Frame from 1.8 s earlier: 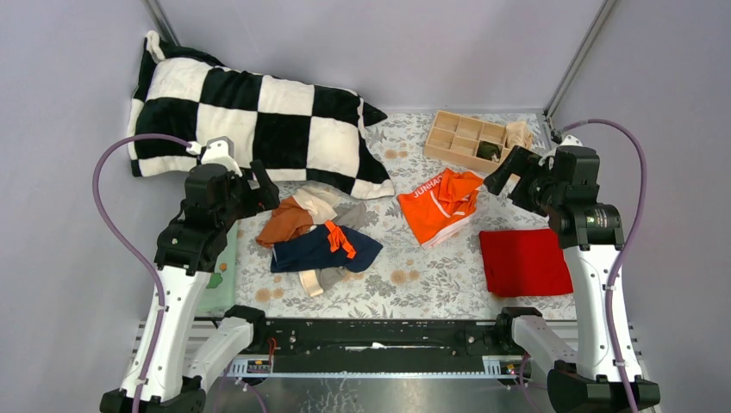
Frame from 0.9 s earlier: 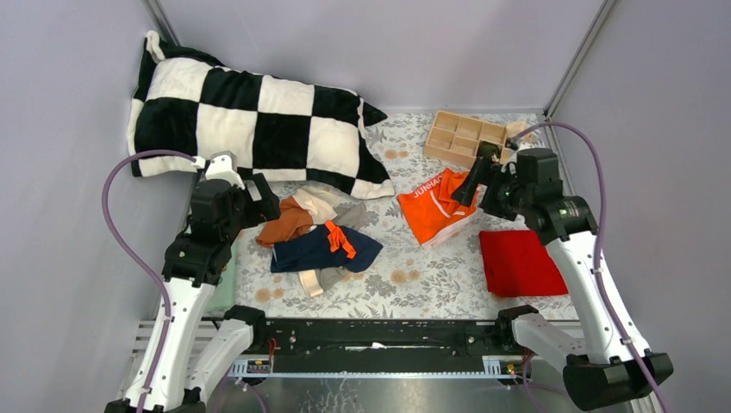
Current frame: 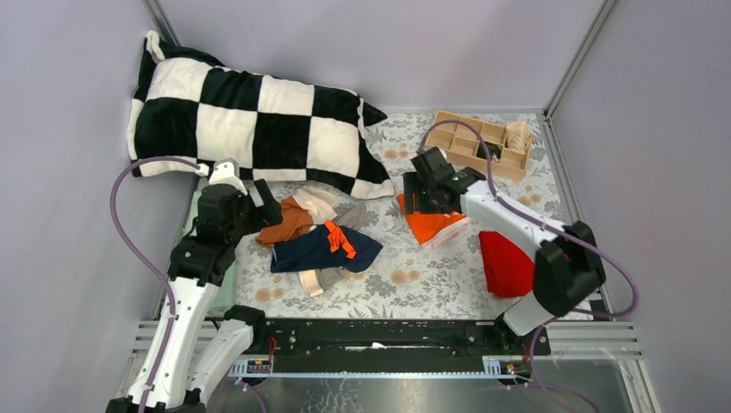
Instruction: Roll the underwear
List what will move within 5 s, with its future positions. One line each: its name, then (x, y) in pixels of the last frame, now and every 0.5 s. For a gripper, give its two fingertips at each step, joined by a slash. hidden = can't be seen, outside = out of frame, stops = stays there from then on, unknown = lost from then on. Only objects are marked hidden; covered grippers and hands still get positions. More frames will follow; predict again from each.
orange underwear with white trim: (440, 206) (440, 206) (440, 207) (438, 218) (429, 251) (429, 250) (429, 250) (429, 250) (422, 258) (414, 266) (407, 273)
navy underwear with orange trim: (326, 249) (326, 249) (326, 249) (326, 249) (326, 249) (326, 249) (321, 245) (285, 228) stops
rust underwear with cream waistband: (295, 218) (295, 218) (295, 218) (295, 218) (295, 218) (295, 218) (295, 217) (266, 203) stops
grey underwear with cream waistband: (332, 250) (332, 250) (332, 250) (332, 250) (332, 250) (332, 250) (332, 248) (298, 230) (295, 228) stops
robot's left gripper: (245, 213)/(279, 205) (244, 212)/(277, 203) (244, 212)/(278, 204) (251, 211)/(284, 203) (320, 229)/(350, 229) (359, 265)/(388, 265) (354, 260)/(381, 254) (308, 237)/(333, 222) (304, 211)/(330, 199) (308, 238)/(333, 226) (346, 280)/(370, 272)
robot's right gripper: (407, 211)/(431, 210) (406, 220)/(422, 217) (406, 218)/(417, 215) (423, 229)/(423, 229) (419, 265)/(419, 265) (428, 267)/(428, 267) (427, 267)/(427, 267) (426, 268)/(426, 268) (409, 278)/(409, 278) (364, 262)/(382, 260) (410, 236)/(429, 237)

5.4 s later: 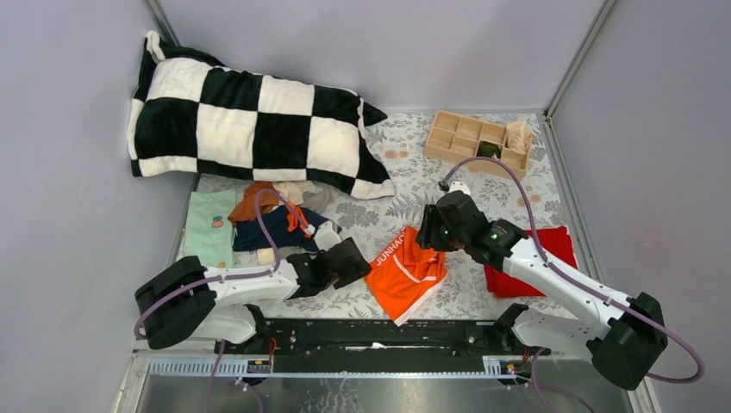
orange underwear with white trim: (407, 273) (407, 273) (404, 275) (399, 277) (398, 277) (398, 277) (388, 270) (381, 274) (375, 265) (369, 246) (369, 252)
robot's left gripper: (353, 274)/(370, 267) (367, 268)/(367, 268) (362, 260)/(362, 260) (357, 263)/(357, 263) (357, 265)/(357, 265) (355, 267)/(355, 267) (345, 254)/(345, 254) (338, 252)/(338, 252) (335, 256)/(335, 256) (312, 220)/(312, 220) (313, 230)/(313, 230)
robot's right gripper: (416, 239)/(431, 239) (419, 238)/(432, 239) (408, 256)/(422, 253) (397, 263)/(413, 256) (389, 263)/(406, 255) (403, 257)/(405, 257) (401, 243)/(402, 243) (404, 275)/(406, 275) (408, 268)/(408, 268) (423, 247)/(423, 247) (429, 272)/(429, 272)

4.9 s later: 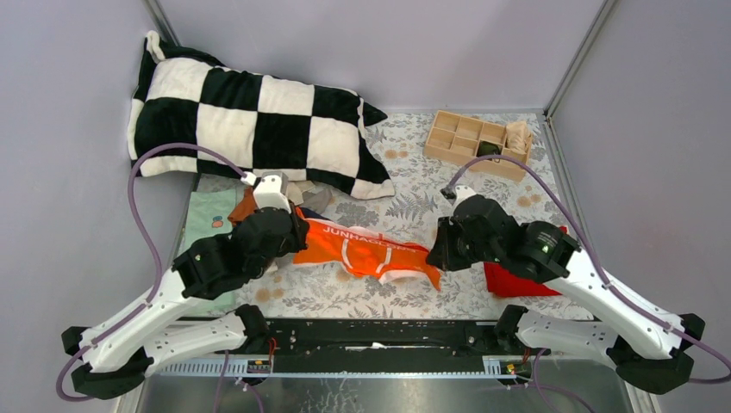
orange underwear with white trim: (368, 251) (374, 255) (380, 258) (386, 253) (393, 249) stops
robot's left gripper: (307, 223)/(307, 223) (319, 232)/(319, 232) (336, 216)/(336, 216) (345, 206)/(345, 206) (354, 198)/(356, 198) (329, 190)/(345, 188) (309, 233)/(323, 229) (315, 232)/(327, 229) (317, 238)/(329, 235) (320, 239)/(331, 237) (327, 240)/(328, 239)
robot's right gripper: (428, 260)/(428, 260) (427, 269)/(427, 269) (424, 237)/(424, 237) (437, 233)/(437, 233) (440, 230)/(448, 230) (424, 215)/(441, 216) (382, 204)/(396, 206) (345, 197)/(358, 200) (347, 200)/(358, 203) (355, 204)/(355, 204) (355, 203)/(355, 203)

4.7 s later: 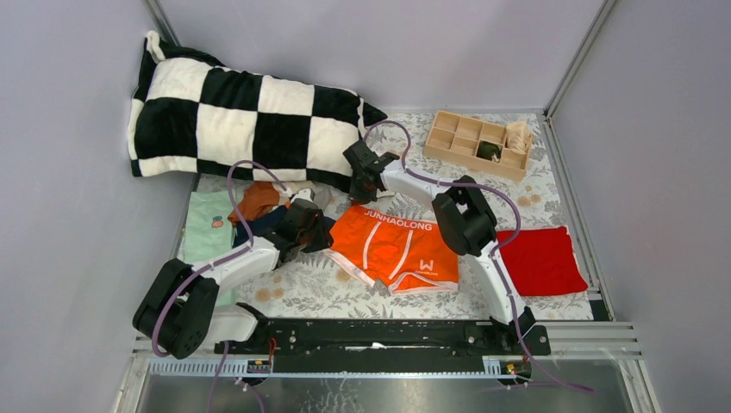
orange underwear with white trim: (393, 249) (393, 249) (396, 247) (406, 249) (414, 252) (418, 252) stops
black and white checkered pillow: (254, 123) (254, 123) (256, 124) (272, 134) (277, 137) stops
robot's left gripper: (322, 240)/(332, 238) (328, 239)/(328, 239) (333, 229)/(333, 229) (364, 247)/(364, 247) (389, 259)/(389, 259) (419, 266)/(419, 266) (437, 266)/(437, 266) (453, 263)/(453, 263) (448, 272)/(448, 272) (452, 272)/(454, 273) (448, 259)/(458, 262)
robot's right gripper: (355, 204)/(355, 204) (357, 204)/(357, 204) (358, 192)/(358, 192) (382, 197)/(382, 197) (403, 204)/(403, 204) (425, 210)/(425, 210) (434, 211)/(434, 211) (441, 211)/(441, 211) (445, 214)/(445, 214) (447, 217)/(447, 217) (452, 216)/(458, 217)

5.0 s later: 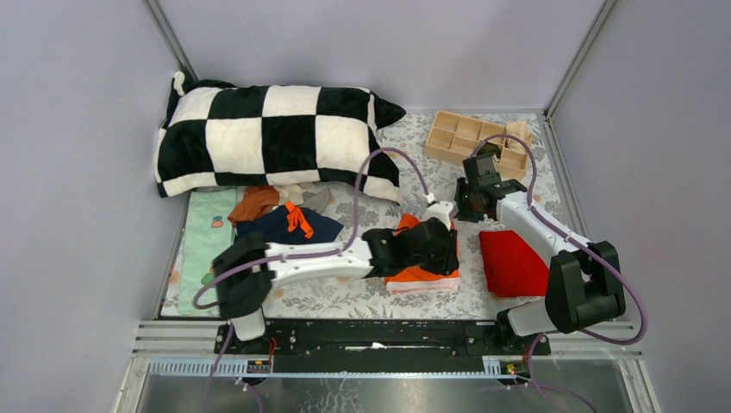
orange underwear with white trim: (423, 253) (423, 253) (423, 253) (423, 253) (421, 253) (418, 253) (414, 254) (404, 255) stops
robot's left gripper: (446, 258)/(456, 261) (379, 257)/(391, 259) (376, 267)/(389, 268) (373, 262)/(387, 262) (376, 267)/(391, 268) (387, 273)/(387, 273) (367, 261)/(367, 261) (349, 242)/(362, 244) (352, 242)/(366, 244) (378, 257)/(391, 261) (388, 256)/(401, 260)
robot's right gripper: (452, 216)/(458, 217) (455, 209)/(461, 211) (443, 235)/(448, 237) (449, 224)/(469, 229) (446, 227)/(467, 233) (447, 224)/(468, 230) (447, 224)/(467, 230) (439, 235)/(460, 245) (435, 238)/(447, 247) (438, 244)/(445, 249) (436, 237)/(451, 247)

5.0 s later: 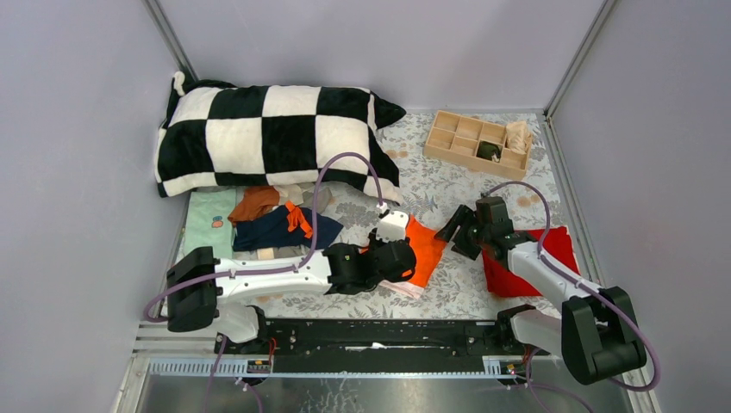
robot's left gripper: (388, 256)/(400, 260) (392, 260)/(405, 265) (411, 272)/(426, 279) (415, 281)/(430, 290) (411, 280)/(423, 288) (418, 286)/(418, 286) (442, 287)/(442, 287) (419, 280)/(419, 280) (413, 273)/(413, 273) (403, 273)/(403, 273) (397, 272)/(397, 272)
robot's right gripper: (436, 236)/(451, 247) (437, 242)/(445, 248) (441, 247)/(442, 247) (441, 247)/(442, 247) (442, 247)/(442, 247) (443, 246)/(443, 247) (452, 242)/(453, 243) (449, 236)/(450, 236) (435, 228)/(436, 229) (420, 226)/(421, 227) (416, 229)/(417, 229)

